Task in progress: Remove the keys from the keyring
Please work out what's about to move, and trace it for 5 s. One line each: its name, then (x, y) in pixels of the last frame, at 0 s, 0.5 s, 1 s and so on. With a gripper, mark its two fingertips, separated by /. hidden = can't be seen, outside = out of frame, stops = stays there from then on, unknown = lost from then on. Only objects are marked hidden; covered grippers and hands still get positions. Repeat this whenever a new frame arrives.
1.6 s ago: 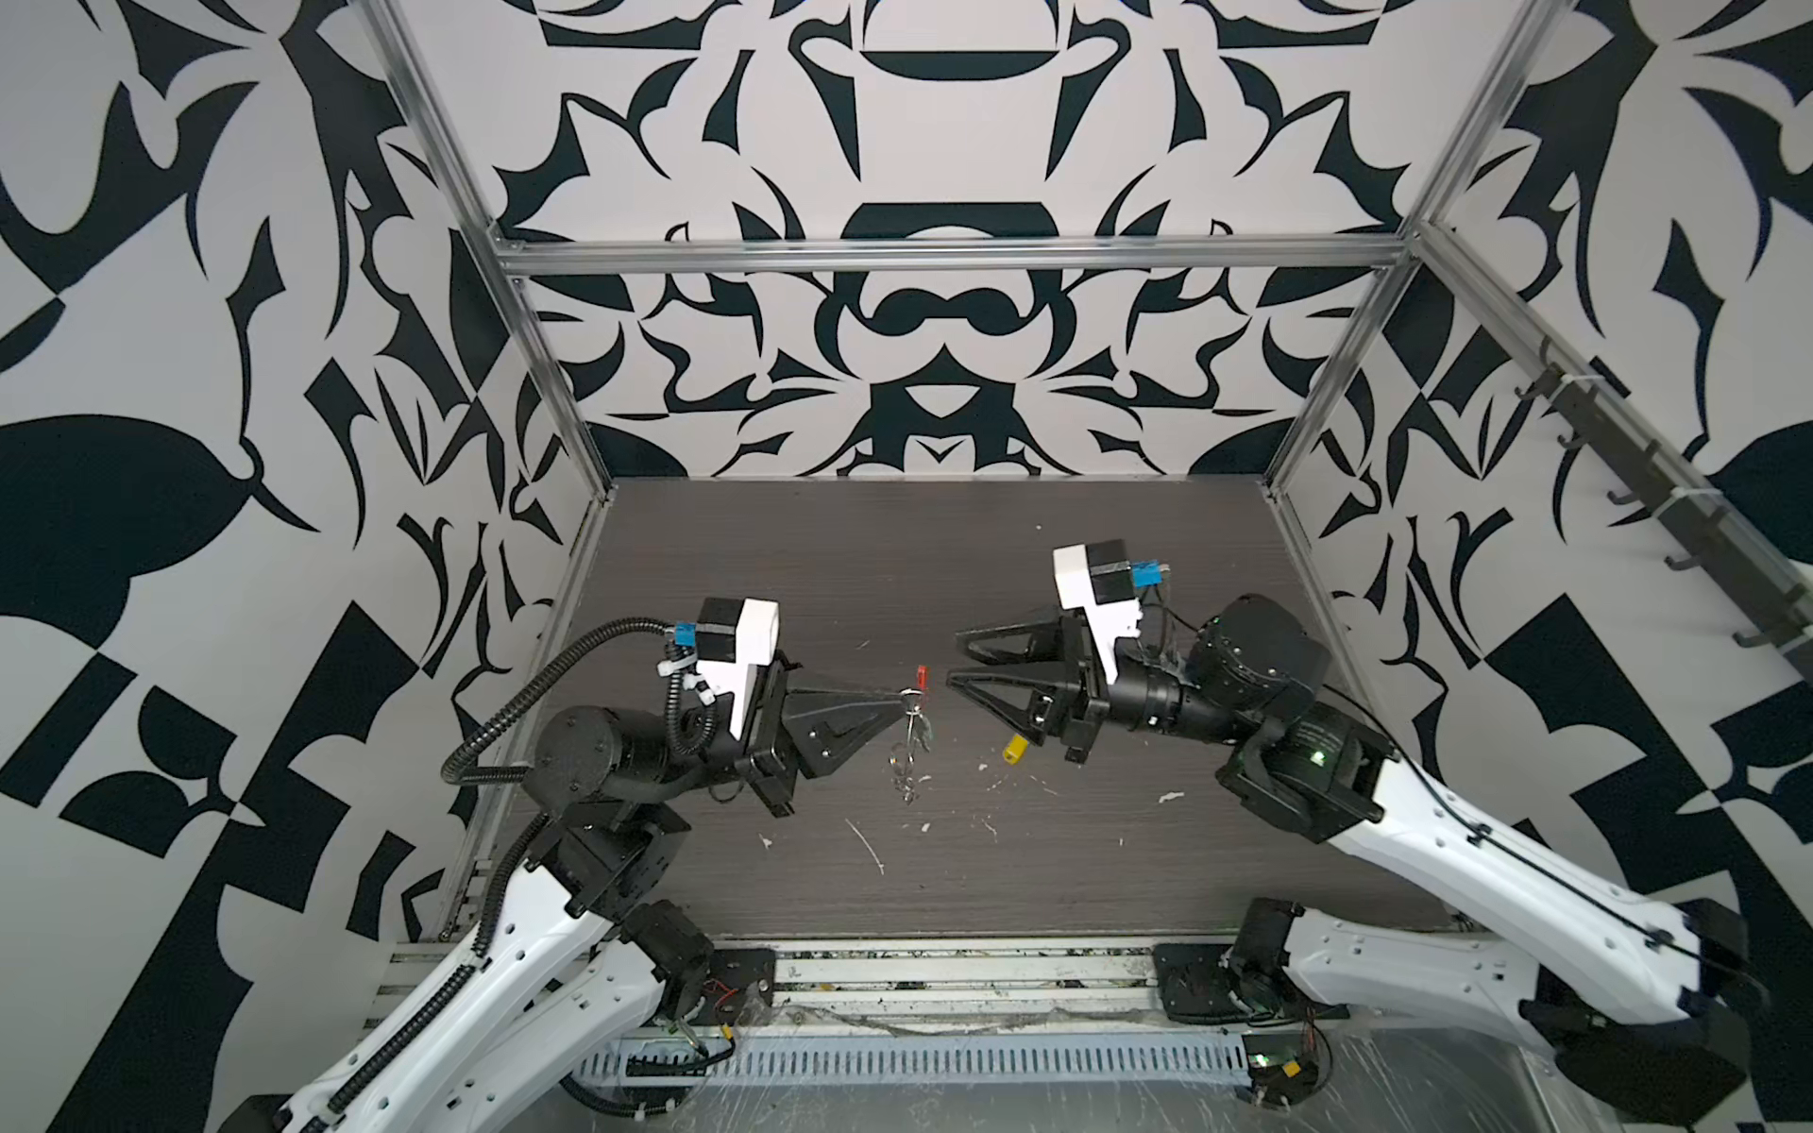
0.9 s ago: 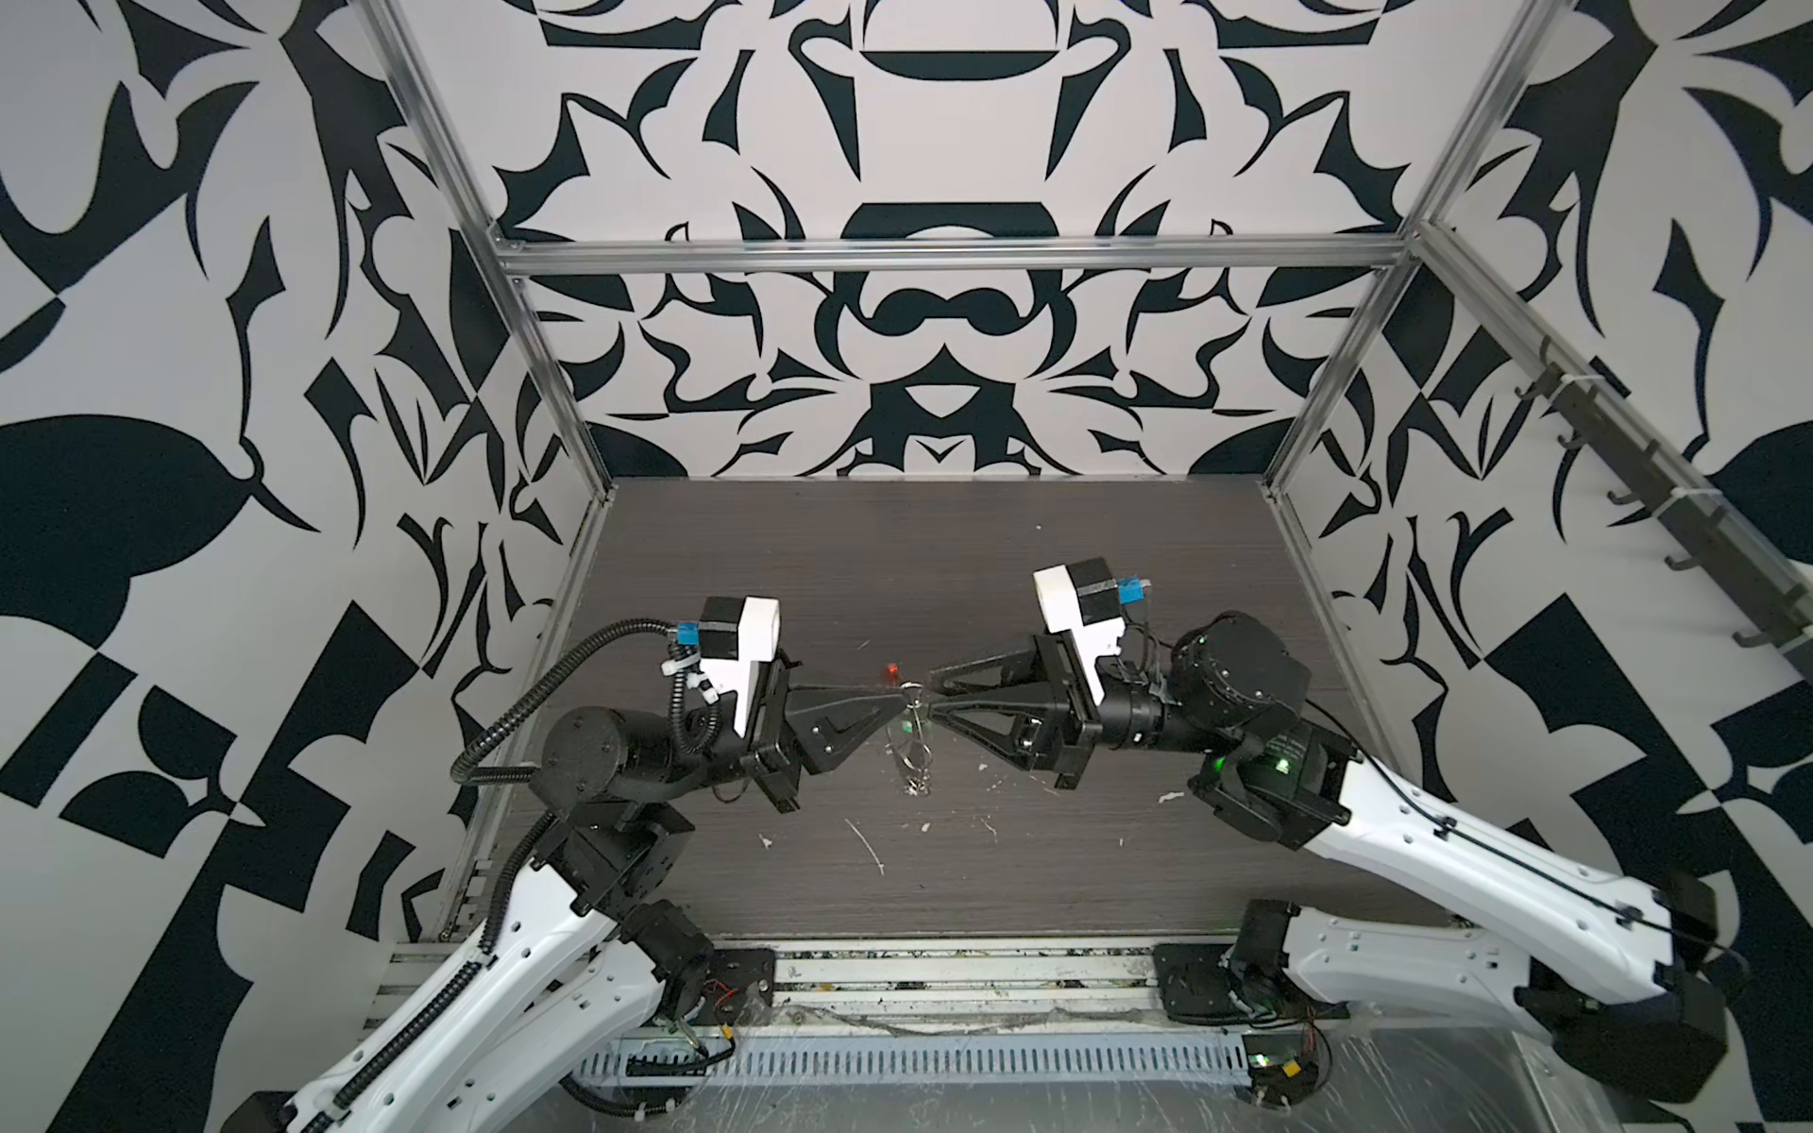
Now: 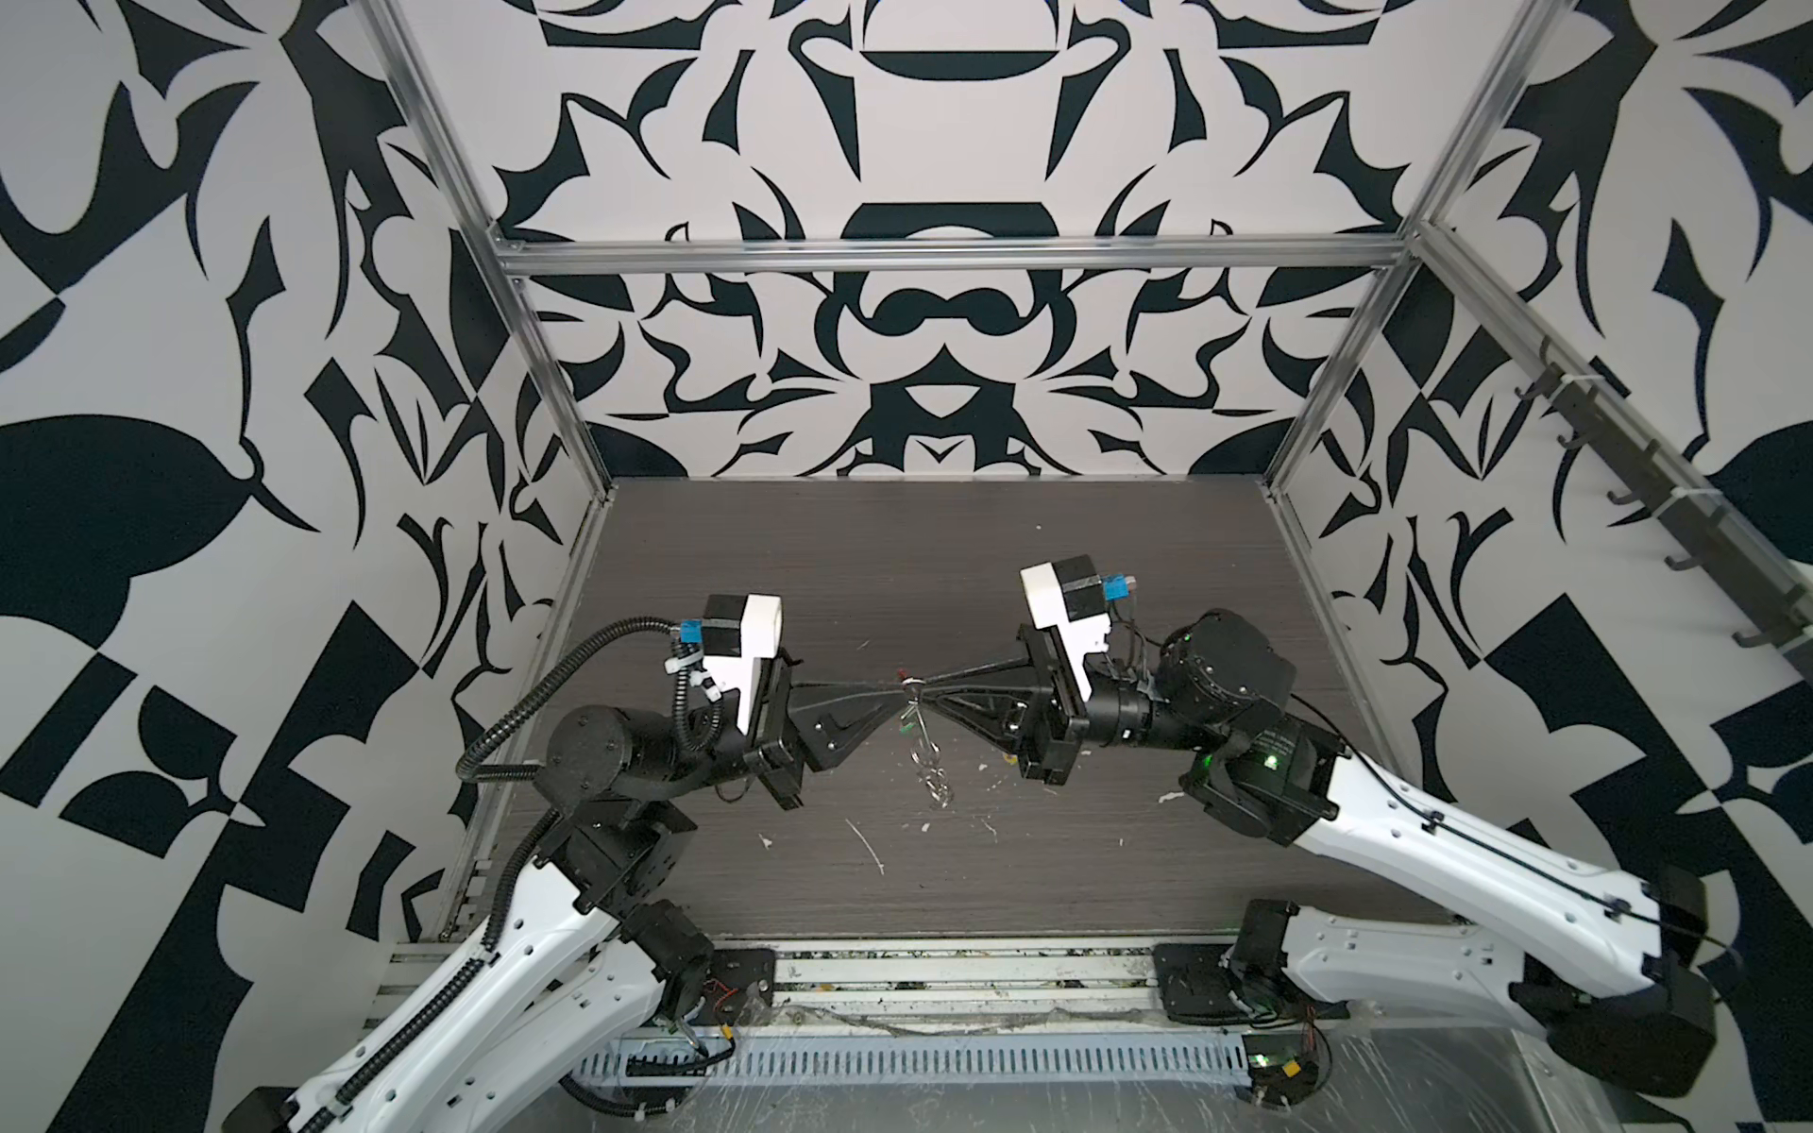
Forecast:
metal keyring: (926, 742) (936, 752) (945, 759) (954, 759) (961, 758) (964, 754) (968, 750) (963, 728) (954, 705) (948, 698) (937, 689)
red-headed key: (909, 685) (935, 693) (955, 702) (956, 713) (957, 722) (957, 718) (957, 715) (953, 695) (945, 669) (937, 653) (935, 640)
green-headed key: (915, 717) (951, 732) (980, 746) (977, 750) (974, 752) (971, 746) (967, 739) (955, 716) (938, 693) (933, 684) (937, 672)
robot's left gripper: (883, 667)/(883, 667) (881, 635)/(885, 693) (901, 649)/(911, 679) (929, 668)/(937, 689) (944, 686)/(947, 699) (950, 693)/(951, 697) (954, 694)/(954, 694) (947, 664)/(947, 664) (937, 637)/(938, 637) (914, 631)/(914, 631) (909, 618)/(909, 618)
robot's right gripper: (920, 694)/(919, 690) (942, 694)/(942, 693) (966, 703)/(966, 703) (968, 717)/(968, 717) (967, 722)/(967, 722) (967, 720)/(967, 719) (964, 717)/(964, 716) (976, 684)/(979, 659) (978, 670)/(986, 641) (966, 665)/(972, 637) (936, 686)/(939, 658)

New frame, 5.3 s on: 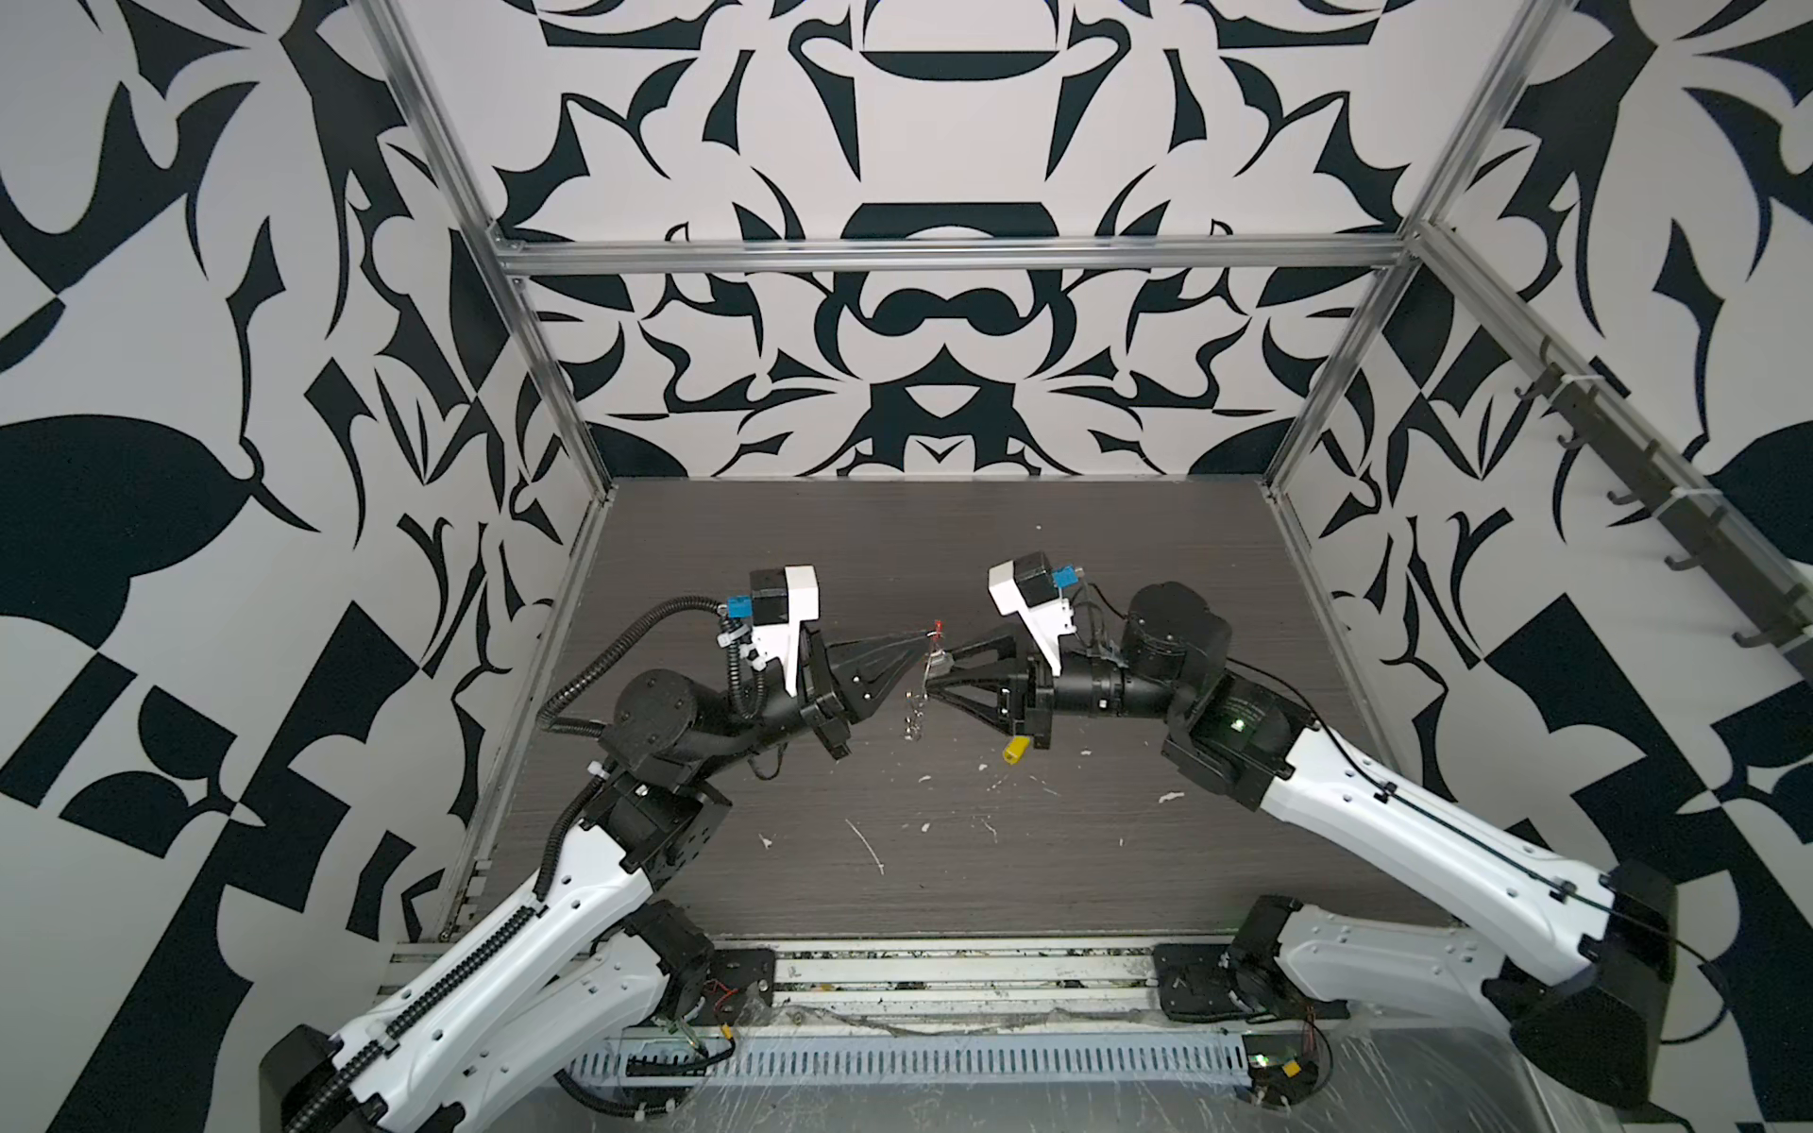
metal keyring: (924, 691) (926, 690) (928, 689) (929, 689) (927, 692) (925, 695) (927, 697) (930, 699) (930, 710) (938, 728) (938, 740)
red-headed key: (935, 634) (928, 638) (921, 641) (915, 643) (915, 645) (915, 647) (916, 649) (918, 649) (923, 654) (936, 668) (939, 679)
green-headed key: (935, 668) (929, 673) (923, 677) (918, 680) (917, 683) (916, 686) (917, 687) (921, 687) (927, 692) (942, 703) (947, 717)
robot's left gripper: (908, 620)/(908, 620) (906, 623)/(906, 623) (902, 627)/(902, 627) (897, 624)/(897, 624) (894, 628)/(894, 628) (889, 630)/(889, 630) (892, 630)/(892, 630) (897, 629)/(897, 630) (877, 618)/(897, 659) (888, 651)/(901, 679) (918, 678)/(926, 692)
robot's right gripper: (927, 685)/(929, 666) (912, 695)/(912, 692) (912, 712)/(918, 688) (947, 700)/(971, 657) (962, 649)/(968, 614) (931, 655)/(929, 631) (929, 652)/(928, 635) (920, 653)/(919, 648) (928, 660)/(928, 660) (937, 677)/(937, 677) (940, 691)/(940, 691)

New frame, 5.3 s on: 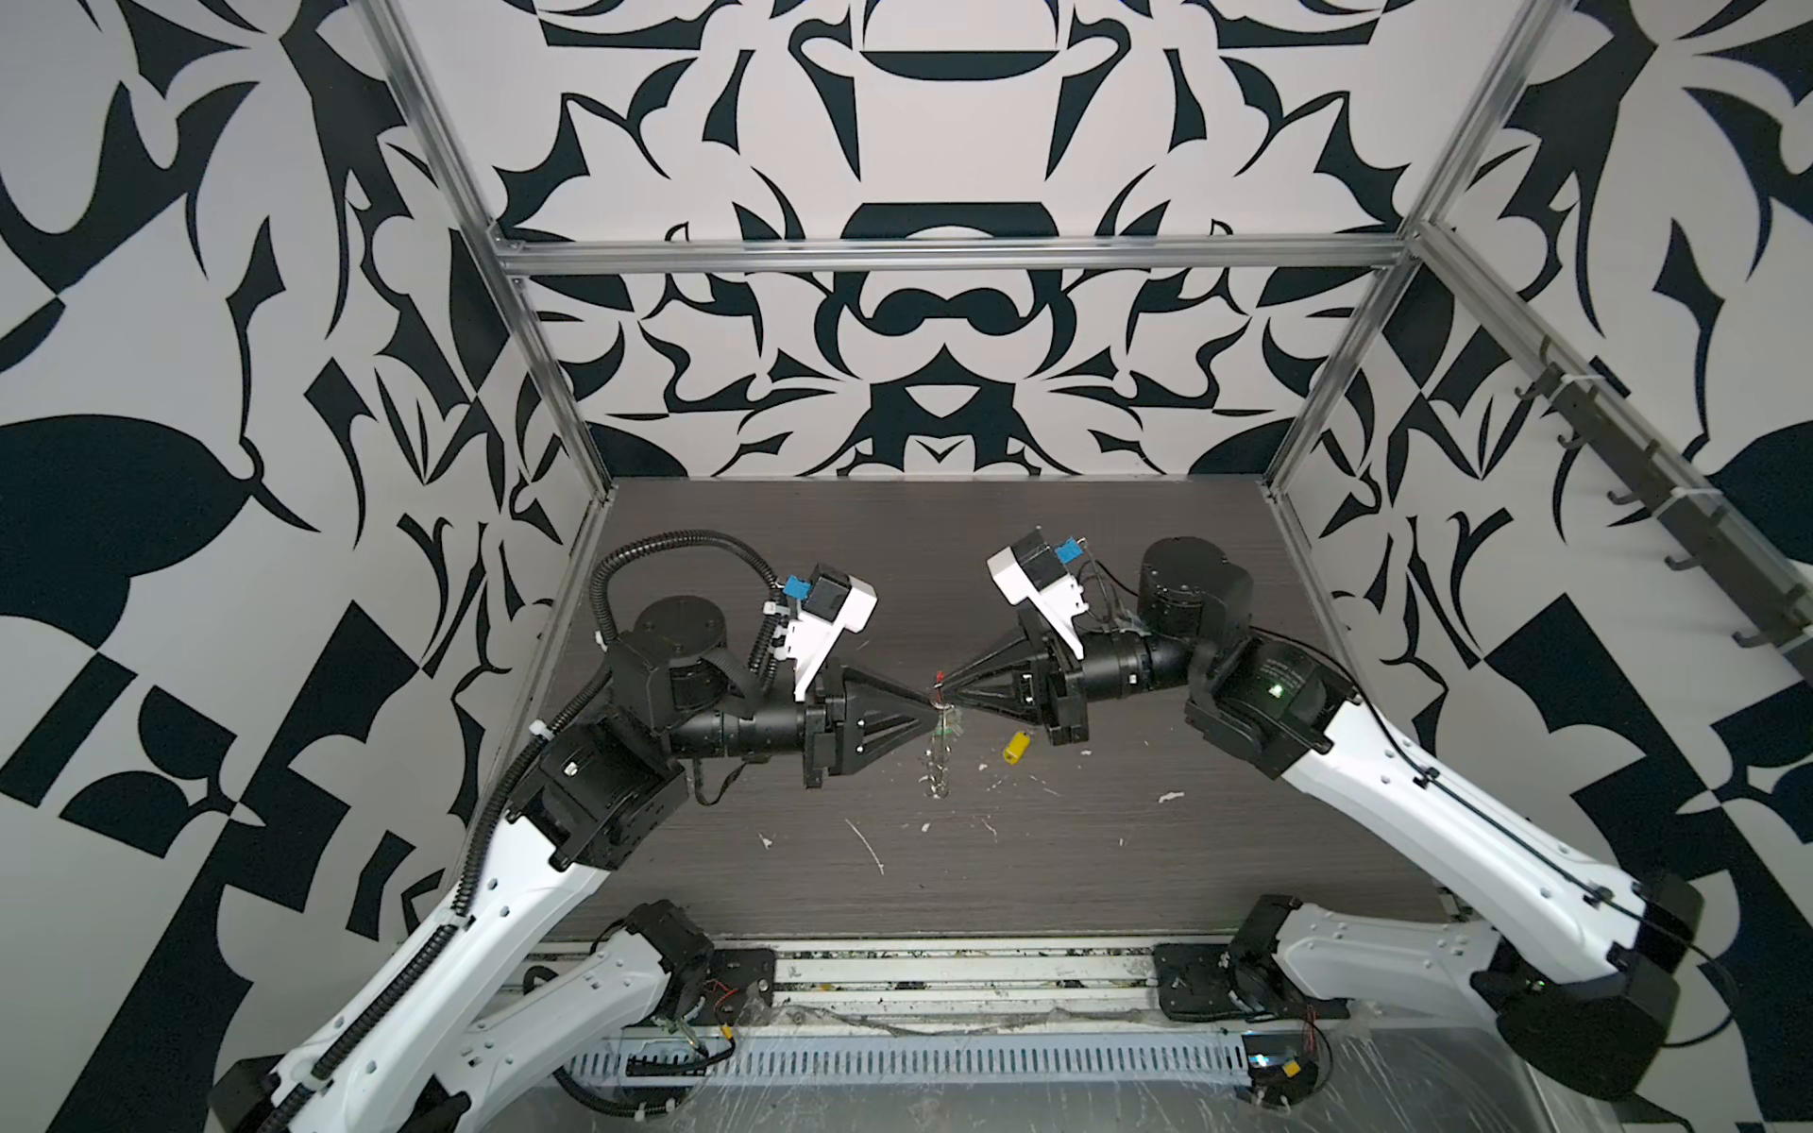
metal keyring: (938, 745) (939, 746) (940, 748) (942, 750) (943, 753) (942, 746) (939, 738) (937, 728) (932, 712) (927, 697) (926, 713)
red-headed key: (941, 683) (941, 685) (941, 688) (938, 691) (935, 693) (932, 688) (929, 680) (926, 672) stops
green-headed key: (949, 722) (949, 725) (949, 727) (948, 731) (946, 736) (944, 726) (940, 713) (937, 701) stops
robot's left gripper: (923, 687)/(928, 700) (921, 684)/(925, 694) (921, 684)/(925, 695) (923, 682)/(926, 691) (912, 681)/(918, 698) (925, 688)/(927, 696) (925, 687)/(925, 687) (913, 659)/(913, 659) (897, 636)/(897, 636) (894, 630)/(894, 630) (886, 613)/(898, 649)
robot's right gripper: (941, 693)/(941, 693) (941, 695)/(941, 694) (940, 698)/(940, 698) (941, 699)/(941, 699) (945, 703)/(944, 703) (937, 705)/(936, 705) (937, 701)/(937, 700) (956, 669)/(957, 641) (934, 661)/(935, 636) (926, 649)/(926, 644) (931, 656)/(931, 655)

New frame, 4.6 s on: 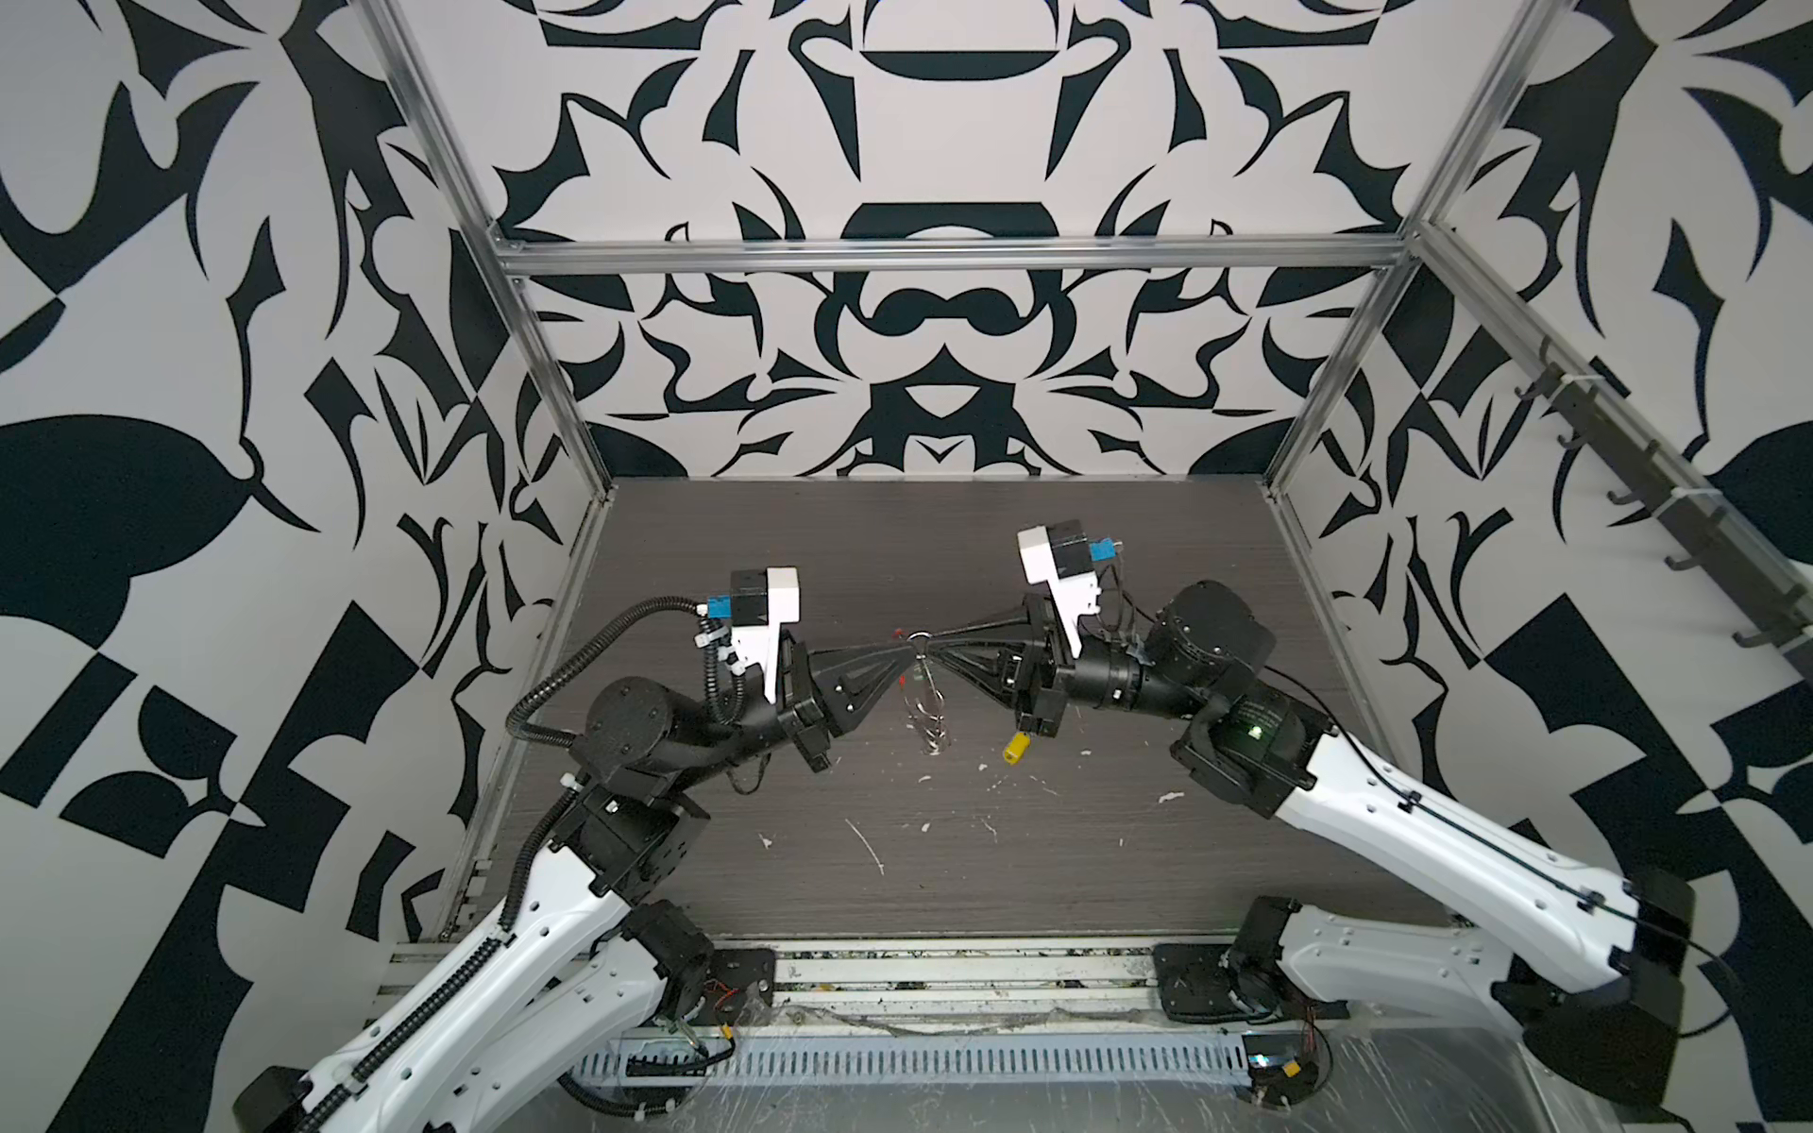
metal keyring: (926, 694) (926, 718) (930, 743) (934, 755) (935, 756) (936, 752) (937, 743) (933, 734) (924, 726) (915, 719) (904, 714)
red-headed key: (918, 649) (924, 665) (931, 688) (937, 703) (938, 717) (933, 722) (924, 716) (920, 710) (919, 702) (919, 691) (924, 663)
green-headed key: (924, 680) (928, 696) (936, 719) (942, 732) (943, 734) (942, 729) (939, 720) (935, 717) (930, 719) stops
robot's left gripper: (894, 629)/(894, 629) (879, 619)/(893, 656) (897, 646)/(909, 677) (915, 676)/(922, 697) (923, 683)/(926, 693) (927, 684)/(927, 685) (917, 672)/(917, 672) (917, 661)/(917, 661) (911, 650)/(911, 650) stops
robot's right gripper: (926, 648)/(926, 646) (933, 664)/(933, 664) (937, 702)/(937, 702) (942, 708)/(942, 708) (940, 711)/(940, 711) (941, 713)/(940, 702) (961, 701)/(963, 665) (937, 707)/(940, 678) (933, 698)/(933, 694) (918, 714)/(919, 713) (916, 720)/(917, 714)

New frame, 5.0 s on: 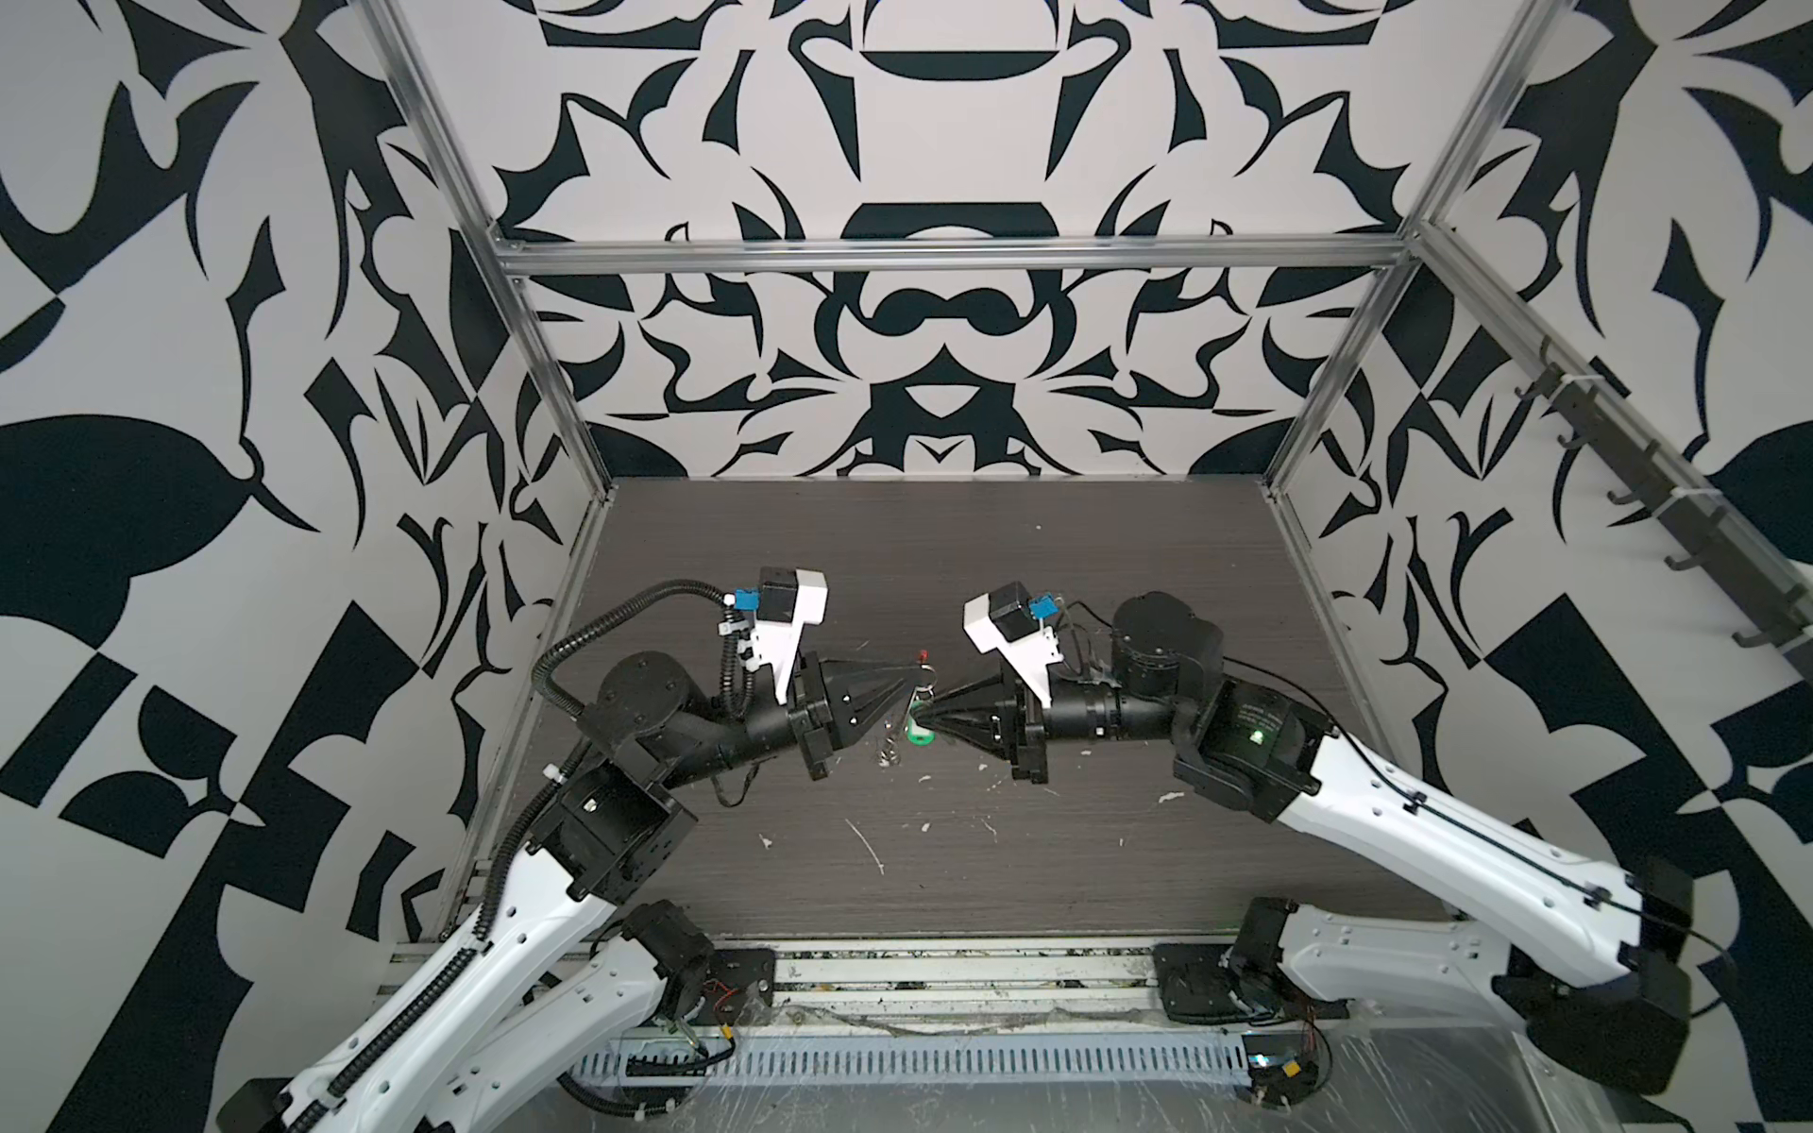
metal keyring: (904, 714) (926, 722) (929, 728) (927, 726) (931, 737) (938, 757) (941, 764) (942, 763) (943, 761) (943, 757) (946, 740)
red-headed key: (924, 663) (918, 691) (915, 702) (915, 694) (922, 696) (933, 705) stops
robot's left gripper: (905, 650)/(905, 650) (902, 650)/(902, 650) (899, 650)/(899, 650) (898, 649)/(898, 649) (894, 641)/(907, 678) (904, 656)/(915, 684) (917, 680)/(924, 697) stops
robot's right gripper: (916, 720)/(917, 714) (954, 715)/(958, 678) (925, 682)/(929, 656) (923, 679)/(923, 676) (931, 697)/(931, 697) (940, 706)/(940, 706) (942, 715)/(942, 715) (941, 716)/(941, 716) (944, 714)/(944, 714) (942, 710)/(942, 710) (945, 713)/(944, 688)

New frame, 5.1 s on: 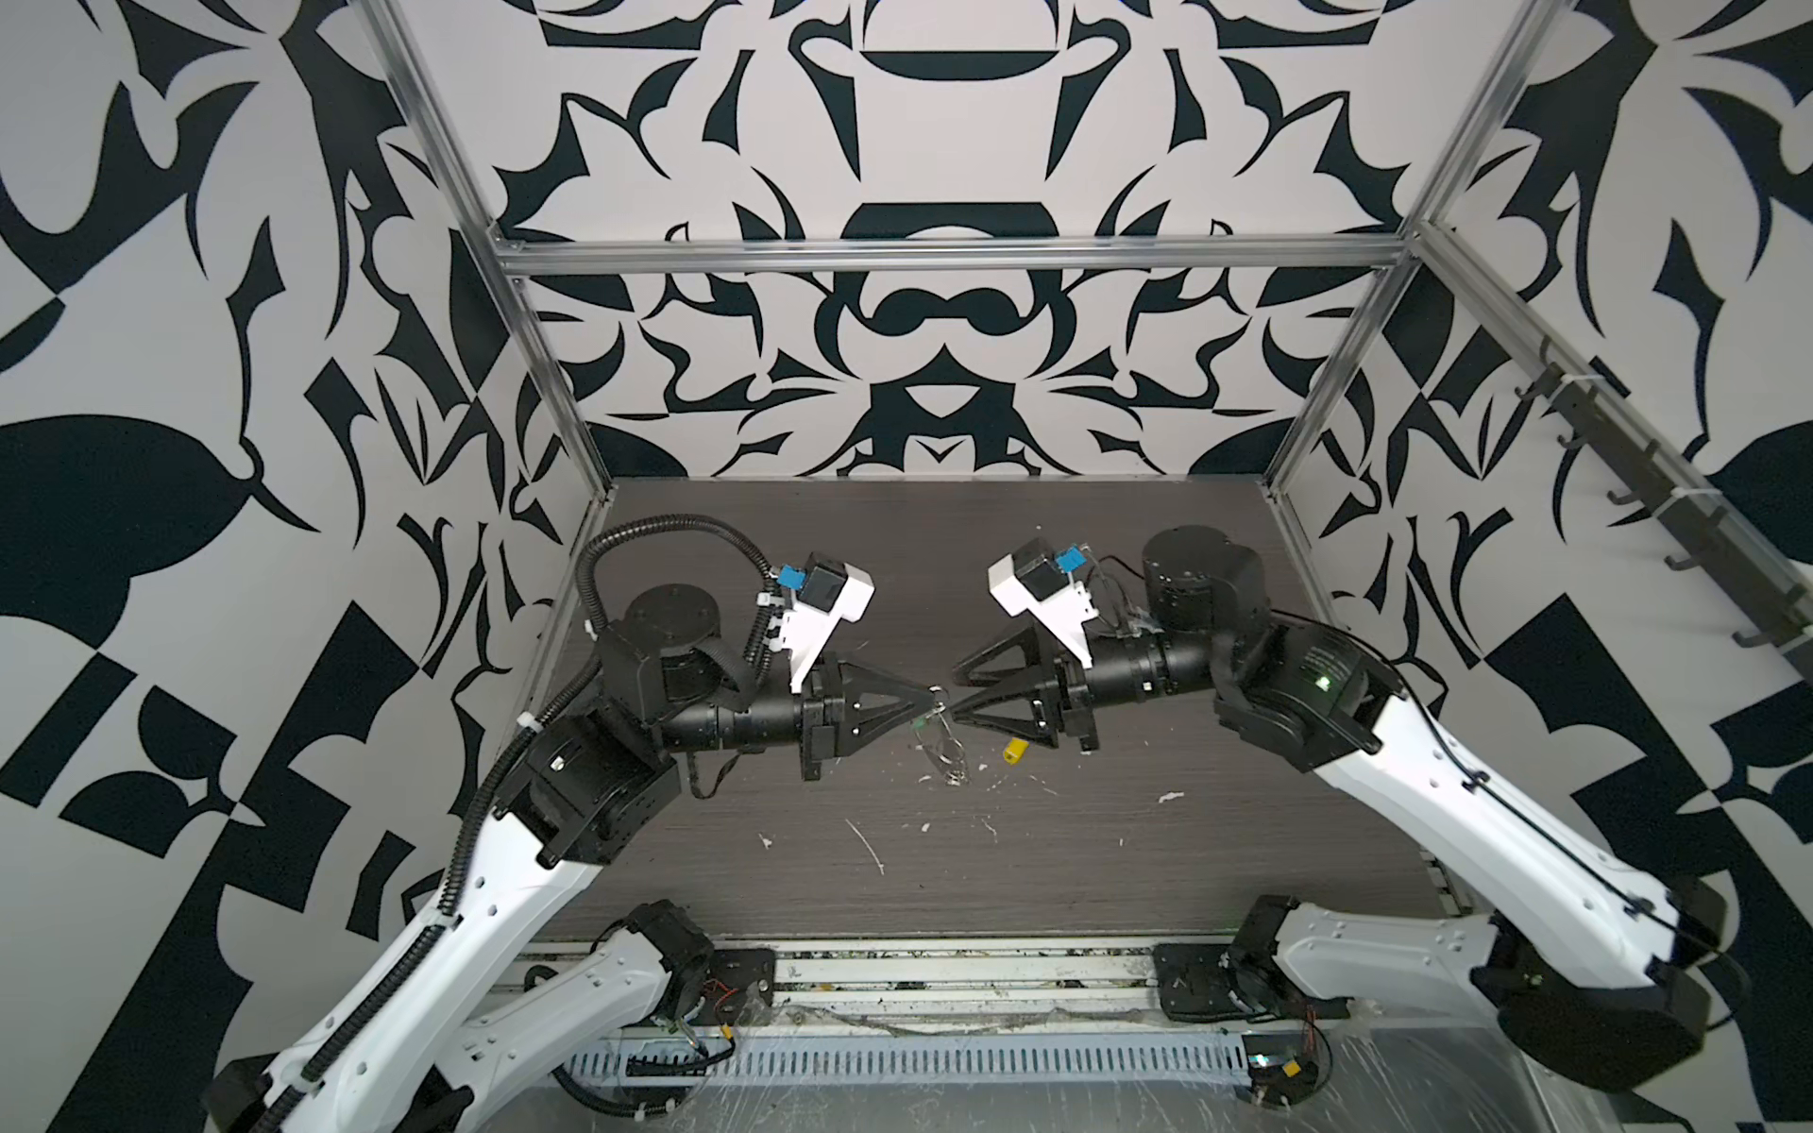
red-headed key: (932, 714) (915, 719) (916, 709) (913, 704) (906, 666) (906, 701) (918, 680) (921, 719) (924, 728) (925, 722) (932, 714)
robot's right gripper: (953, 712)/(953, 677) (959, 697)/(964, 658) (944, 684)/(945, 647) (923, 689)/(923, 665) (926, 680)/(926, 672) (926, 679)/(926, 678) (941, 677)/(941, 676) (944, 691)/(944, 691) (945, 698)/(945, 697) (944, 697)/(944, 697) (971, 696)/(972, 662)

